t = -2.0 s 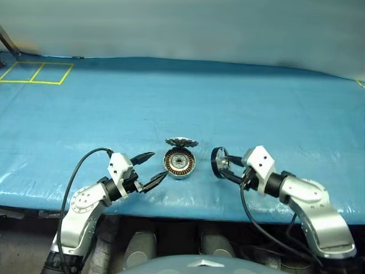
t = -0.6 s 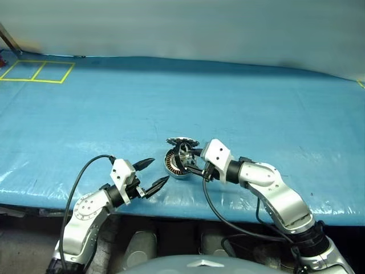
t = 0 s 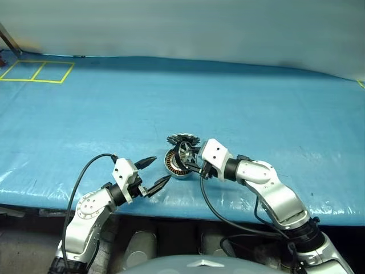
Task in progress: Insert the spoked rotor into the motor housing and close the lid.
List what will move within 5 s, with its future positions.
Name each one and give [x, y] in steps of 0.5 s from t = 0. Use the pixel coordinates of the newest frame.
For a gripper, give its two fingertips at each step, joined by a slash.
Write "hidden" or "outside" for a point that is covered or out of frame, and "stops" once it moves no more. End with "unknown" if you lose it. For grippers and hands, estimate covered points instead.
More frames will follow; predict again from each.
spoked rotor: [185, 156] [186, 156] [182, 159] [179, 161] [179, 162] [178, 162] [179, 162] [180, 161] stops
round silver lid: [183, 139] [186, 139] [183, 141] [182, 142] [181, 142] [180, 142] [181, 142] [183, 142] [184, 143] [183, 145] [184, 148]
left gripper: [157, 158]/[171, 175] [157, 158]/[172, 175] [157, 157]/[171, 175] [157, 157]/[171, 175] [156, 158]/[170, 175] [155, 158]/[169, 175] [145, 147]/[160, 160] [144, 120]/[155, 128] [182, 111]/[182, 113] [192, 125]/[192, 127] [197, 140]/[197, 142]
right gripper: [185, 164]/[191, 150] [187, 164]/[193, 150] [182, 165]/[189, 146] [178, 163]/[184, 147] [177, 158]/[178, 155] [176, 159]/[177, 157] [191, 161]/[192, 159] [187, 170]/[188, 168] [190, 176]/[190, 174] [199, 171]/[200, 170] [204, 172]/[205, 170]

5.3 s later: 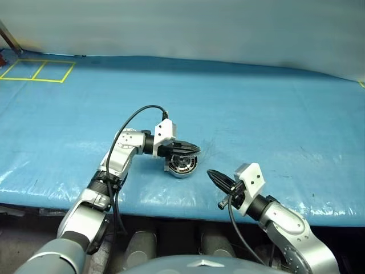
round silver lid: [184, 150] [184, 151] [185, 152] [183, 153] [182, 159] [182, 161] [182, 159] stops
left gripper: [200, 148]/[200, 151] [197, 145]/[198, 147] [194, 140]/[194, 143] [187, 137]/[187, 139] [185, 157]/[185, 159] [188, 151]/[188, 153] [166, 159]/[167, 161] [156, 169]/[157, 170] stops
right gripper: [207, 172]/[208, 170] [207, 168]/[207, 167] [209, 166]/[209, 164] [210, 164]/[211, 162] [211, 166]/[211, 164] [208, 161]/[209, 159] [186, 158]/[196, 146] [174, 164]/[188, 146] [172, 166]/[184, 147] [170, 166]/[181, 149] [172, 164]/[182, 146]

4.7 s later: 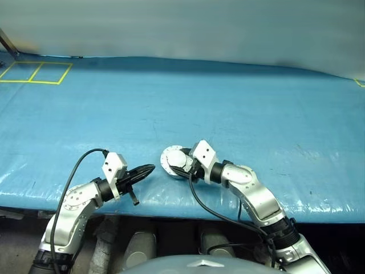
round motor housing: [179, 163] [180, 160] [181, 160] [181, 160] [183, 162] stops
round silver lid: [177, 160] [181, 156] [181, 157] [181, 157] [184, 160] stops
left gripper: [155, 166]/[155, 167] [156, 166]/[157, 168] [157, 166]/[158, 167] [160, 163]/[160, 165] [163, 159]/[163, 161] [169, 157]/[170, 159] [174, 156]/[174, 158] stops
right gripper: [169, 166]/[180, 150] [175, 162]/[184, 144] [174, 163]/[184, 146] [175, 163]/[184, 146] [177, 166]/[186, 149] [176, 166]/[186, 150] [177, 166]/[187, 150] [177, 161]/[190, 145] [182, 155]/[196, 143] [202, 158]/[205, 162] [191, 165]/[196, 172]

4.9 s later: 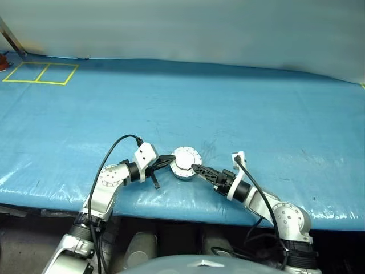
round motor housing: [185, 164] [184, 162] [181, 160] [180, 156] [176, 142] [167, 132] [162, 136] [161, 137] [159, 138] [156, 136] [131, 125]
round silver lid: [185, 162] [184, 160] [181, 158] [180, 153] [176, 139] [166, 129] [161, 134] [161, 135] [158, 136] [155, 135] [130, 123]
left gripper: [175, 156]/[176, 158] [172, 156]/[173, 159] [172, 162]/[173, 164] [159, 147]/[159, 149] [148, 141]/[152, 144] [147, 138]/[156, 140] [154, 135]/[164, 132] [165, 135]/[172, 129] [162, 135]/[168, 128] [158, 133]/[163, 127] [135, 122]/[138, 115]
right gripper: [192, 165]/[196, 172] [189, 167]/[193, 173] [188, 164]/[191, 170] [189, 157]/[191, 163] [187, 143]/[189, 150] [179, 134]/[182, 141] [174, 138]/[177, 143] [174, 138]/[177, 144] [171, 137]/[174, 143] [175, 131]/[179, 138] [185, 137]/[190, 139]

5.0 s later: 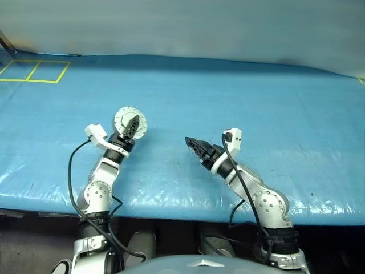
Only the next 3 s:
round motor housing: [131, 125] [123, 128] [115, 132] stops
round silver lid: [130, 123] [122, 127] [114, 130] stops
left gripper: [135, 122]/[138, 115] [125, 124]/[131, 120] [116, 126]/[121, 121] [94, 111]/[111, 110] [143, 125]/[162, 137] [148, 135]/[168, 146] [140, 136]/[161, 144]
right gripper: [185, 137]/[190, 139] [196, 136]/[210, 136] [190, 140]/[205, 140] [189, 141]/[204, 139] [197, 147]/[214, 142] [203, 153]/[221, 148] [203, 151]/[221, 147]

